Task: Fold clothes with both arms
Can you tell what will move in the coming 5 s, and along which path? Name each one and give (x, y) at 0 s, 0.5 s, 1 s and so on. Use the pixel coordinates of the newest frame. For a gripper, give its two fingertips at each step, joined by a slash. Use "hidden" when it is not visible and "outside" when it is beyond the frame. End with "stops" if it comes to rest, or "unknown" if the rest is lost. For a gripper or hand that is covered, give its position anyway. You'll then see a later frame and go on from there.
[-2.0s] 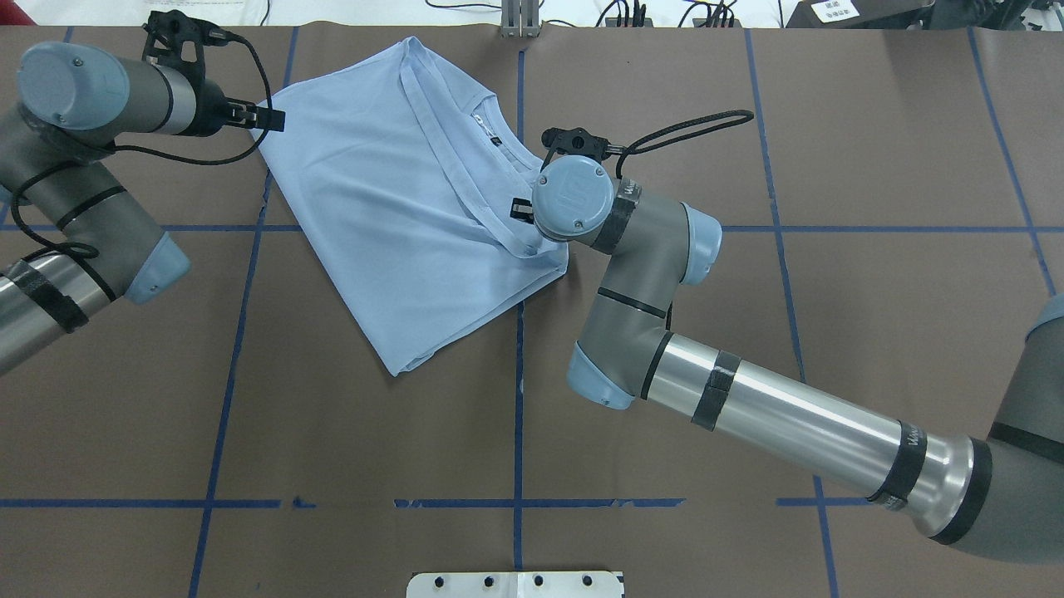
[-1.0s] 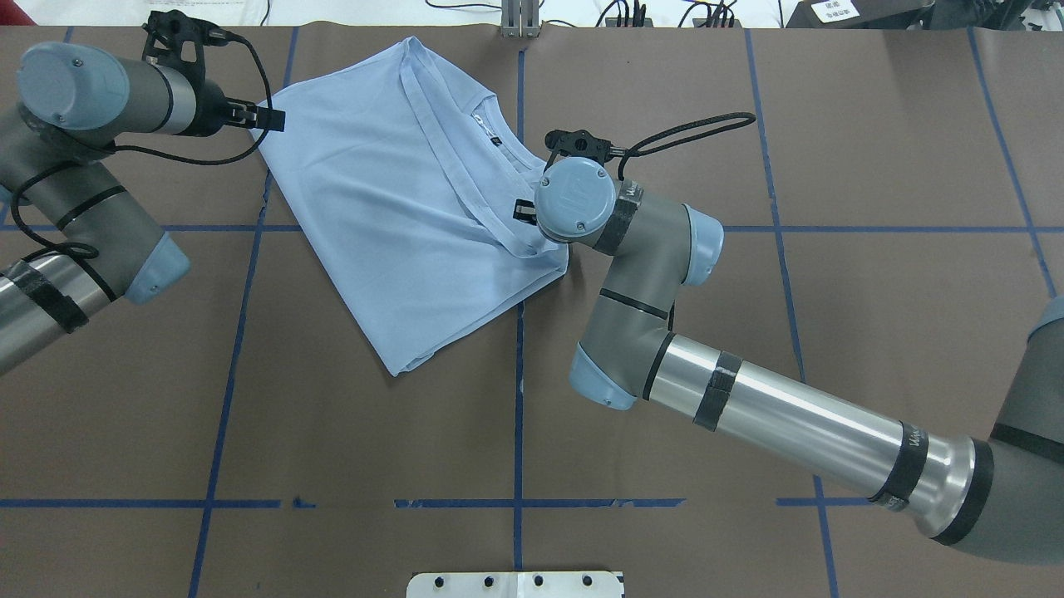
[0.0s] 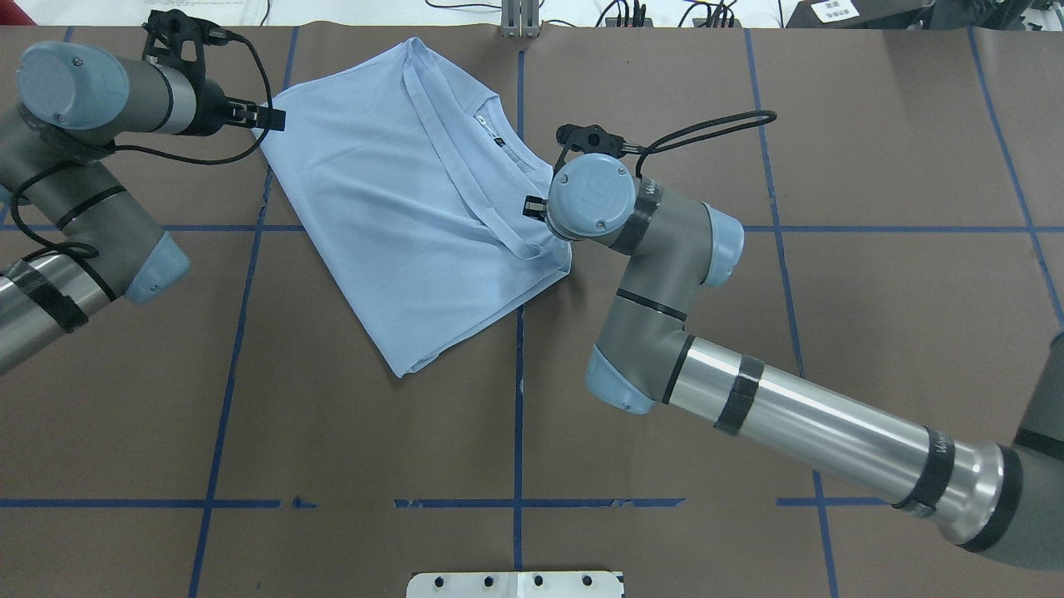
light blue shirt: (417, 201) (466, 246) (514, 303) (529, 326) stops
robot's right gripper: (565, 222)/(565, 222) (605, 293)/(606, 294) (630, 413)/(631, 413) (624, 435)/(645, 437) (574, 450)/(635, 442) (576, 461)/(623, 443) (586, 461)/(614, 445) (588, 465)/(609, 450) (589, 469)/(603, 459) (593, 466)/(598, 462) (596, 450)/(596, 450)

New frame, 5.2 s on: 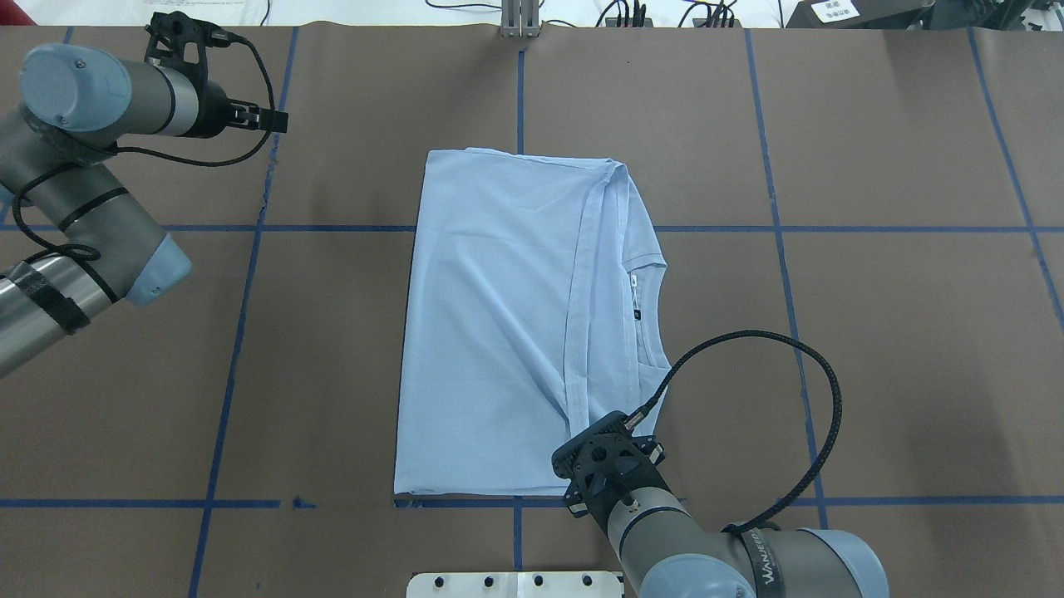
light blue shirt: (529, 326) (539, 333) (546, 339) stops
robot's left gripper: (228, 110)/(284, 122) (228, 110)/(284, 122) (228, 109)/(284, 121) (229, 109)/(285, 121) (262, 148)/(316, 152) (310, 294)/(363, 288) (370, 429)/(422, 411) (410, 488)/(449, 470) (416, 494)/(455, 477) stops
robot's right gripper: (596, 446)/(596, 446) (643, 451)/(643, 451) (665, 502)/(665, 502) (631, 491)/(668, 484) (604, 415)/(669, 412) (642, 389)/(702, 401) (649, 377)/(707, 395) stops

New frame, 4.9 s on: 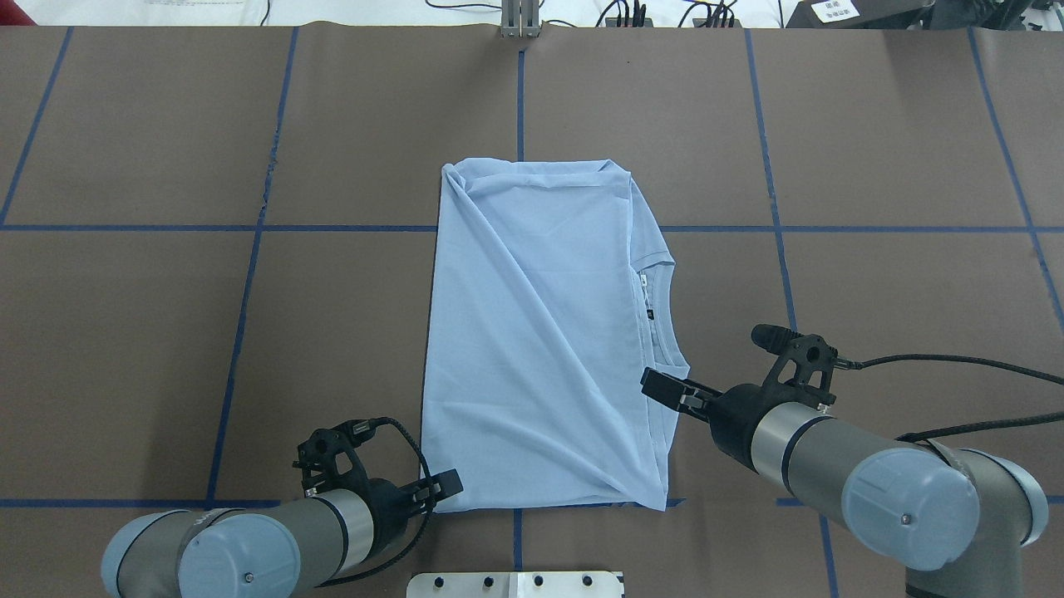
robot's left gripper: (419, 497)/(459, 480) (421, 502)/(461, 485) (424, 505)/(464, 489) (443, 494)/(459, 486) (452, 490)/(453, 489) stops
robot's right gripper: (647, 375)/(704, 394) (647, 376)/(703, 394) (647, 376)/(704, 394) (647, 376)/(704, 395) (640, 376)/(694, 403) (635, 404)/(691, 431) (633, 430)/(689, 452) (625, 433)/(669, 450) (629, 432)/(666, 445) (634, 432)/(676, 445) (636, 434)/(665, 443)

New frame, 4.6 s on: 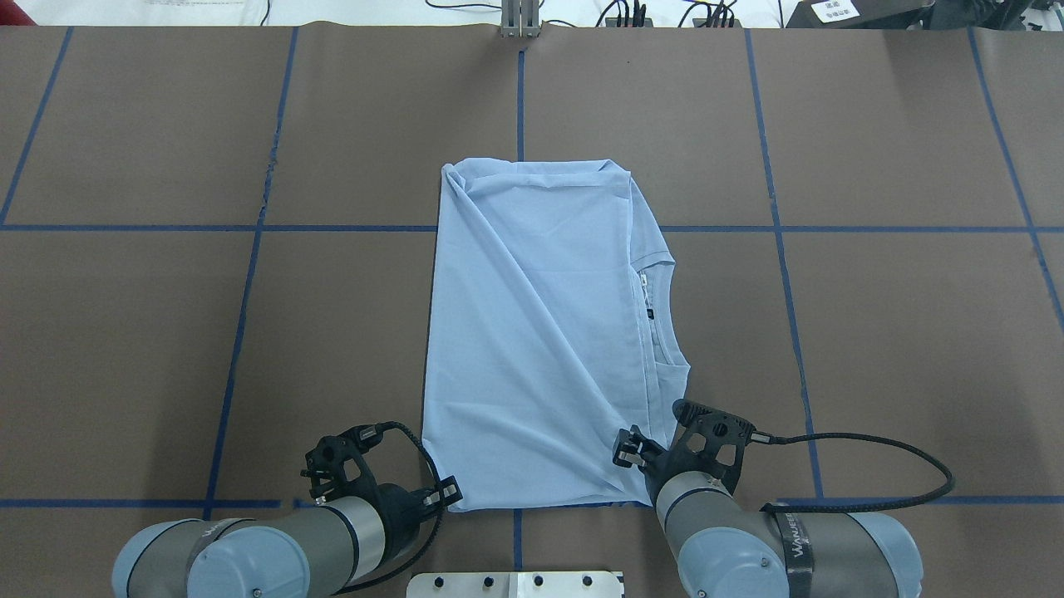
light blue shirt: (547, 341) (547, 341) (546, 345) (540, 360) (530, 376) (529, 331) (531, 316) (530, 311) (530, 305) (534, 300) (537, 297)
robot's left gripper: (454, 491)/(455, 490) (455, 491)/(456, 490) (457, 488)/(459, 487) (435, 499)/(437, 498) (420, 468)/(422, 467) (432, 357)/(434, 356) (436, 301)/(438, 301) (439, 235)/(441, 234) (438, 214)/(440, 214) (430, 218)/(438, 216) (399, 226)/(447, 220)
robot's right gripper: (634, 432)/(676, 446) (640, 434)/(661, 441) (642, 431)/(644, 432) (646, 422)/(648, 423) (634, 411)/(637, 412) (620, 329)/(622, 330) (616, 274)/(618, 275) (614, 263)/(616, 264) (617, 265)/(620, 266) (622, 249)/(629, 252) (568, 222)/(613, 238)

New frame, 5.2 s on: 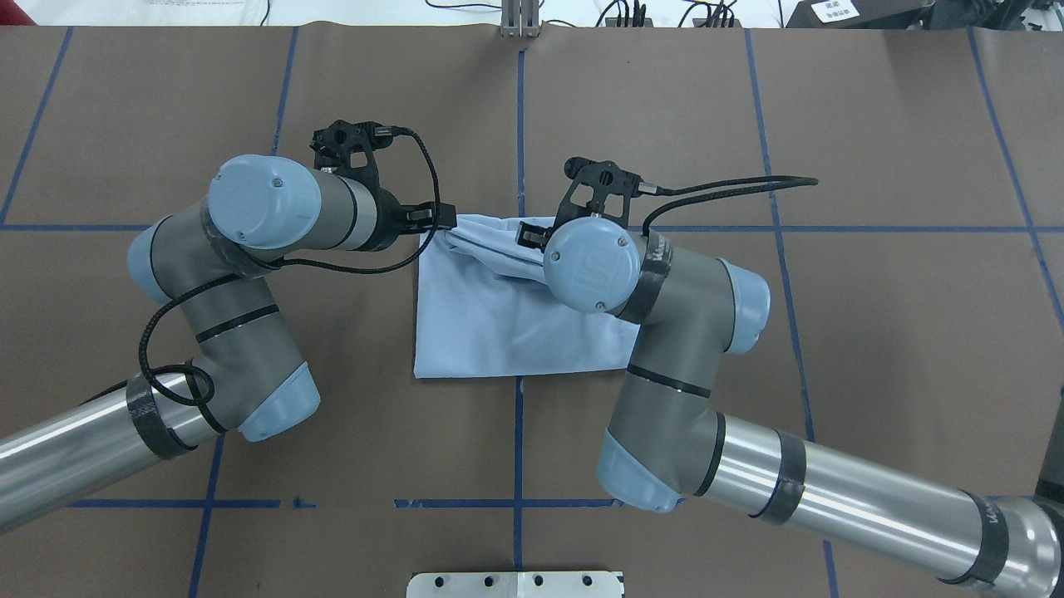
robot's right gripper: (546, 236)/(605, 253) (528, 270)/(588, 279) (527, 282)/(586, 289) (523, 276)/(581, 286) (555, 241)/(612, 242) (567, 180)/(623, 174) (533, 152)/(593, 147) (537, 215)/(599, 211) (547, 264)/(606, 256) (564, 256)/(622, 248) (599, 191)/(655, 184)

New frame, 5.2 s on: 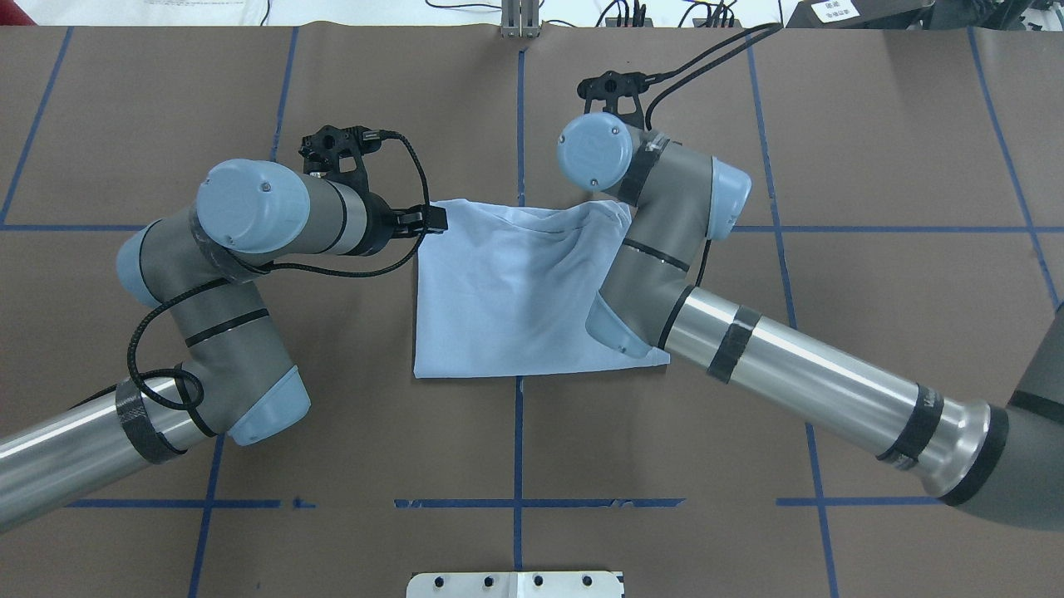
light blue shirt: (537, 292) (537, 292) (537, 292) (537, 292) (537, 292) (535, 291) (515, 275) stops
robot's left gripper: (381, 234)/(439, 226) (402, 243)/(458, 226) (436, 229)/(478, 207) (441, 218)/(474, 199) (451, 210)/(467, 201) (445, 192)/(446, 192) (425, 183)/(433, 179) (386, 166)/(433, 156) (358, 162)/(417, 154) stops
robot's right gripper: (605, 165)/(661, 159) (591, 131)/(651, 131) (597, 138)/(657, 137) (601, 142)/(660, 141) (601, 144)/(661, 144) (601, 145)/(660, 145) (598, 145)/(658, 145) (561, 152)/(620, 156) (531, 201)/(589, 205) (560, 206)/(616, 206) (619, 168)/(674, 161)

